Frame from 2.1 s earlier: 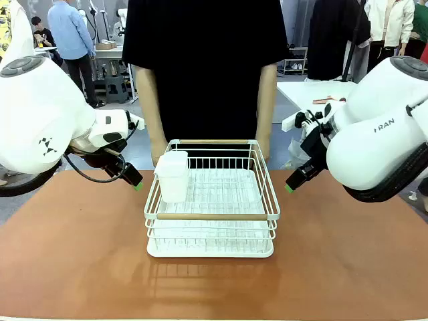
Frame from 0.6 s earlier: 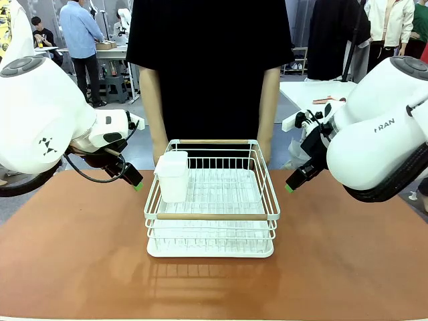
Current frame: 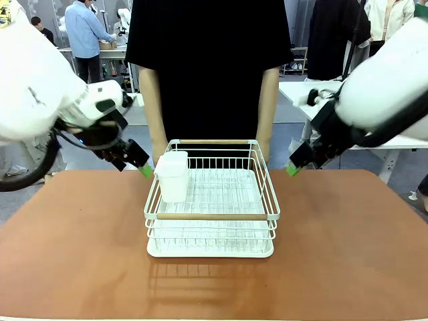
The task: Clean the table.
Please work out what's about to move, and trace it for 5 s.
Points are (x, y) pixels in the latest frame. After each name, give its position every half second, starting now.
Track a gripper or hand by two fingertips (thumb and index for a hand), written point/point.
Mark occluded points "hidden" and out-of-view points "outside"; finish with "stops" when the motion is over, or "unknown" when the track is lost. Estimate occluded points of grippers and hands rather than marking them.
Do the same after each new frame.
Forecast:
pink-handled lint roller: hidden (330, 100) (330, 100) (330, 100) (330, 100) (330, 100) (330, 100) (330, 100) (331, 99) (312, 93) (242, 94)
hand on the left: (165, 162)/(160, 169) (165, 162)/(160, 169) (165, 162)/(160, 169) (163, 162)/(159, 169) (166, 165)/(162, 171) (170, 169)/(166, 175) (212, 162)/(208, 167) (263, 151)/(260, 156) (255, 156)/(249, 162) (240, 146)/(234, 153) (211, 112)/(208, 121)
hand on the right: (259, 157)/(261, 165) (258, 157)/(261, 164) (258, 156)/(260, 163) (256, 155)/(259, 163) (253, 148)/(256, 154) (248, 140)/(253, 144) (274, 121)/(281, 124) (308, 100)/(316, 100) (324, 99)/(320, 102) (309, 97)/(307, 104) (245, 92)/(246, 98)
robot's left gripper: (147, 172)/(124, 168) (78, 138)/(71, 157) outside/(1, 163) outside outside stops
robot's right gripper: (318, 163)/(293, 168) (368, 155)/(354, 140) outside outside outside stops

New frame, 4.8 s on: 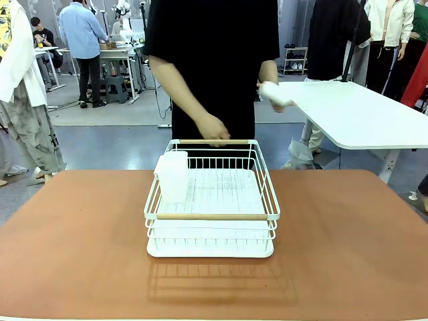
pink-handled lint roller: (276, 94) (191, 94) (193, 90) (114, 109) (98, 119) (94, 120) (87, 121) (80, 124) (75, 127) (72, 130) (73, 133)
hand on the left: (228, 137)/(223, 144) (185, 74)/(187, 86) (192, 84)/(191, 93) (108, 99)/(100, 112) (92, 109)/(82, 122) (88, 110)/(77, 123) (81, 112)/(70, 124) (74, 115)/(62, 126) (69, 118)/(57, 129) (67, 121)/(56, 132) (67, 123)/(56, 133)
hand on the right: (276, 100)/(279, 109) (199, 80)/(197, 82) (191, 69)/(187, 78) (259, 142)/(261, 147) (274, 163)/(278, 166) (269, 165)/(273, 168) (262, 164)/(266, 168) (255, 163)/(258, 168) (253, 162)/(255, 168) (254, 160)/(257, 166) (256, 159)/(258, 165)
robot's left gripper: outside outside outside outside outside outside (7, 88)/outside (33, 90)/(17, 128) (45, 94)/(30, 131) (49, 101)/(37, 131) (52, 105)/(43, 129)

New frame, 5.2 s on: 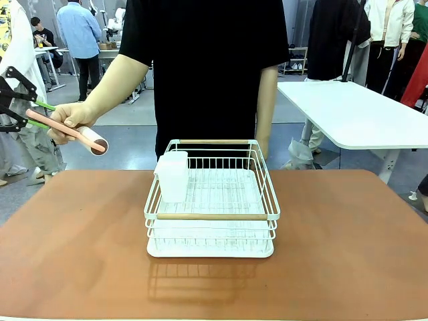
white wire dish rack: (211, 199) (211, 199) (211, 199) (211, 199) (211, 199) (211, 199) (211, 192) (213, 170) (218, 125) (214, 113) (206, 100)
pink-handled lint roller: (74, 134) (76, 130) (76, 129) (76, 129) (76, 129) (76, 129) (76, 129) (76, 130) (73, 134) (77, 143) (82, 149)
hand on the left: (68, 124)/(57, 134) (70, 120)/(59, 132) (110, 144)/(102, 154) (146, 163)/(141, 169) (160, 162)/(154, 169) (161, 162)/(154, 174) (164, 152)/(156, 167) (170, 132)/(161, 144) (178, 103)/(169, 115) (172, 95)/(165, 107) (165, 88)/(159, 99)
hand on the right: (256, 159)/(259, 165) (256, 159)/(259, 165) (255, 159)/(258, 166) (254, 159)/(256, 166) (254, 160)/(258, 168) (263, 164)/(270, 176) (250, 163)/(263, 170) (241, 140)/(257, 147) (247, 110)/(261, 119) (242, 101)/(256, 110) (233, 92)/(247, 100)
robot's left gripper: (51, 117)/(50, 119) (53, 114)/(49, 122) (53, 114)/(50, 122) (53, 114)/(50, 122) (53, 114)/(50, 122) (53, 114)/(50, 122) (53, 114)/(50, 122) (52, 116)/(50, 120) (49, 116)/(44, 123) (60, 123)/(55, 126) (65, 131)/(60, 135)

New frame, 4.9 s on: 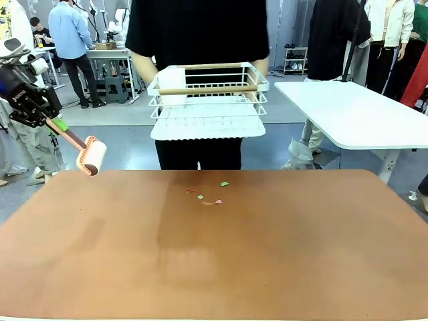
white wire dish rack: (208, 102) (197, 93) (204, 88) (215, 88) (212, 86) (208, 86) (209, 87) stops
pink-handled lint roller: (82, 149) (83, 149) (94, 157) (107, 167) (118, 173) (122, 178) (126, 179) (126, 179) (130, 181) (140, 185) (154, 185)
hand on the left: (166, 89)/(160, 100) (160, 84)/(155, 95) (171, 79)/(165, 91) (184, 78)/(177, 90) (181, 78)/(175, 90) stops
hand on the right: (235, 94)/(249, 102) (226, 85)/(237, 94) (229, 82)/(241, 91) (238, 82)/(251, 91) (234, 81)/(247, 90) (230, 80)/(243, 88) (230, 80)/(244, 89) (232, 80)/(245, 89) stops
robot's left gripper: (65, 130)/(59, 134) (66, 130)/(60, 133) (76, 138)/(71, 141) (90, 151)/(86, 155) (102, 157)/(99, 161) (104, 163)/(101, 167) (108, 165)/(105, 169) (108, 165)/(105, 170) (110, 168)/(108, 172) (120, 172)/(118, 177) (136, 174)/(133, 178)

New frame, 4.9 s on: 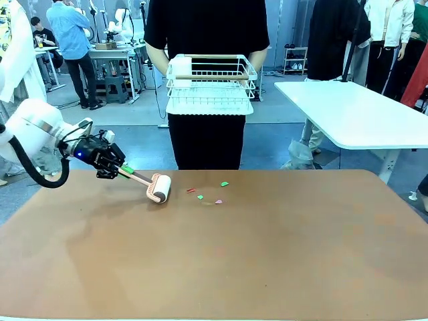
pink-handled lint roller: (150, 185) (168, 186) (185, 186) (199, 187) (210, 186) (221, 185) (231, 184) (237, 183) (228, 184) (207, 185) (176, 164)
red paper scrap: (191, 191) hidden hidden (210, 177) (223, 179) hidden hidden hidden hidden hidden hidden
small light green paper scrap: (200, 197) (200, 197) hidden hidden (223, 185) hidden hidden hidden hidden (208, 187) hidden
green paper scrap: (224, 184) (224, 184) (224, 184) (224, 184) hidden hidden hidden (227, 186) hidden (216, 177) (189, 155)
pink paper scrap: (219, 201) (219, 201) (219, 201) (219, 201) hidden (238, 189) (247, 191) (256, 193) (242, 190) (221, 199) (191, 181)
robot's left gripper: (132, 173)/(130, 178) (150, 175)/(147, 180) (168, 178)/(166, 183) (179, 180)/(177, 185) (190, 182)/(188, 186) (201, 182)/(199, 187) (212, 182)/(210, 186) (220, 183)/(218, 187) (210, 180)/(208, 185) (192, 177)/(190, 182) (156, 156)/(155, 162)

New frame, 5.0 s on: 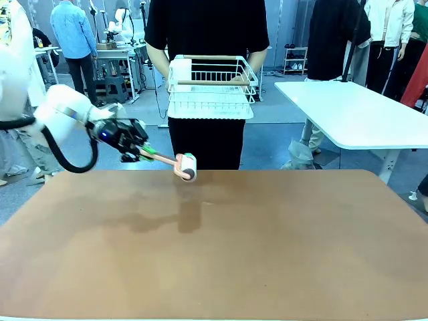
white wire dish rack: (212, 88) (212, 88) (208, 88) (197, 88) (185, 88) (157, 89) (167, 102) (183, 143) (200, 184) (205, 202) (207, 203)
pink-handled lint roller: (176, 164) (120, 144) (86, 148) stops
green paper scrap: (189, 155) (136, 132) (103, 137) stops
pink paper scrap: (191, 181) (136, 164) (102, 170) stops
hand on the left: (179, 80)/(171, 92) (179, 81)/(171, 92) (177, 80)/(169, 91) (169, 77)/(162, 88) (161, 74)/(155, 86) (141, 73)/(135, 86) (142, 82)/(134, 94) (149, 114)/(142, 127) (157, 146)/(149, 159) (157, 158)/(150, 169) (166, 154)/(160, 160)
hand on the right: (229, 82)/(245, 90) (228, 82)/(244, 90) (227, 81)/(242, 90) (221, 80)/(235, 92) (215, 80)/(228, 94) (195, 82)/(204, 98) (200, 90)/(214, 104) (220, 120)/(233, 132) (241, 149)/(251, 159) (259, 162)/(265, 175) (259, 159)/(262, 164)
robot's left gripper: (156, 156)/(155, 162) (98, 133)/(96, 139) (59, 137)/(57, 142) stops

